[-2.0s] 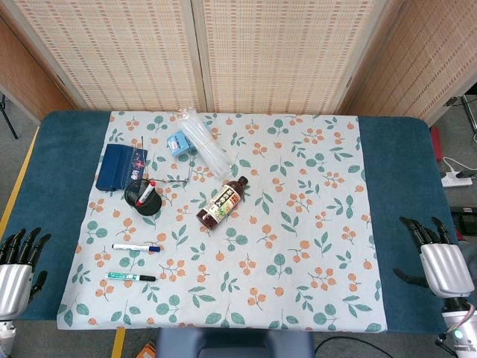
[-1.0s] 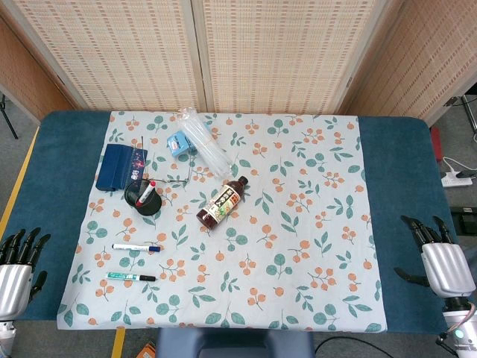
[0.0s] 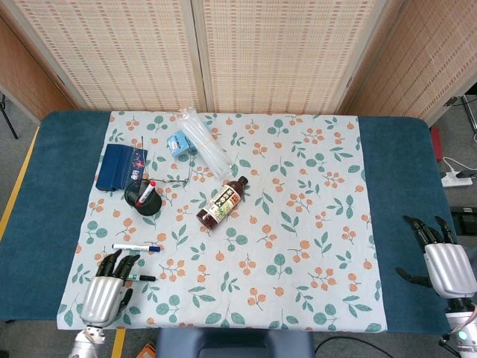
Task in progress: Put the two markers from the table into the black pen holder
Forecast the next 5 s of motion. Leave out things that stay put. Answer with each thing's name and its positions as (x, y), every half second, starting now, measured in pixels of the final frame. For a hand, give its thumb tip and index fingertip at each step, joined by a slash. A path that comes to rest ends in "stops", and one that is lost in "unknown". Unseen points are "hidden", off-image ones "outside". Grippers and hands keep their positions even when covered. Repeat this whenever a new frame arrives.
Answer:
green marker with black cap: (132, 277) (132, 277) (132, 277) (132, 277) (130, 278) (126, 276) (116, 264) (111, 222) (141, 192) (139, 176) (145, 189)
left robot hand: (131, 289)/(139, 255) (147, 286)/(154, 263) (145, 286)/(150, 266) (141, 285)/(147, 268) (139, 282)/(144, 268) (136, 279)/(140, 268) (127, 266)/(128, 257) (121, 225)/(120, 217) (147, 198)/(149, 187) (142, 176)/(142, 165) (148, 188)/(150, 176)
right robot hand: (396, 268)/(403, 216) (397, 268)/(405, 216) (397, 268)/(405, 216) (397, 268)/(404, 216) (397, 268)/(404, 216) (396, 268)/(403, 216) (396, 268)/(405, 217) (400, 267)/(410, 216) (409, 265)/(421, 213) stops

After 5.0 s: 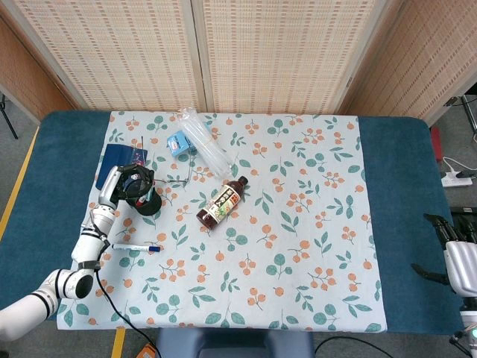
white marker with blue cap: (136, 248) (136, 248) (136, 248) (136, 248) (136, 248) (136, 248) (135, 245) (128, 244) (133, 225) (145, 203) (145, 193)
left robot hand: (148, 188)/(150, 176) (145, 203)/(158, 164) (131, 248)/(139, 227) (147, 258)/(154, 243) (153, 251)/(159, 239) (148, 251)/(153, 242) (142, 251)/(148, 243) (137, 248)/(140, 241) (141, 230)/(144, 221) (151, 207)/(154, 195) (149, 192)/(152, 180)
right robot hand: (411, 264)/(423, 214) (407, 266)/(417, 219) (403, 269)/(411, 222) (404, 269)/(411, 222) (402, 268)/(408, 224) (402, 268)/(407, 225) (402, 267)/(406, 232) (403, 266)/(408, 234) stops

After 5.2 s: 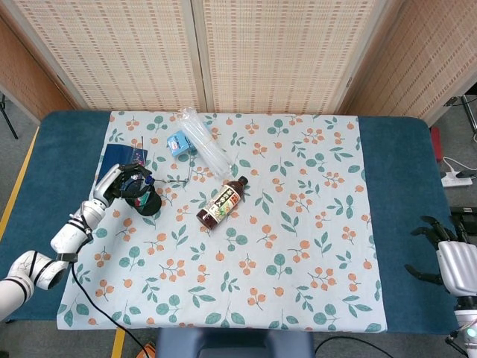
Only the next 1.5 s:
left robot hand: (148, 186)/(151, 174) (147, 196)/(152, 180) (143, 205)/(152, 185) (59, 253)/(65, 219)
right robot hand: (405, 266)/(411, 233) (402, 267)/(408, 235) (399, 268)/(403, 236) (397, 271)/(402, 223)

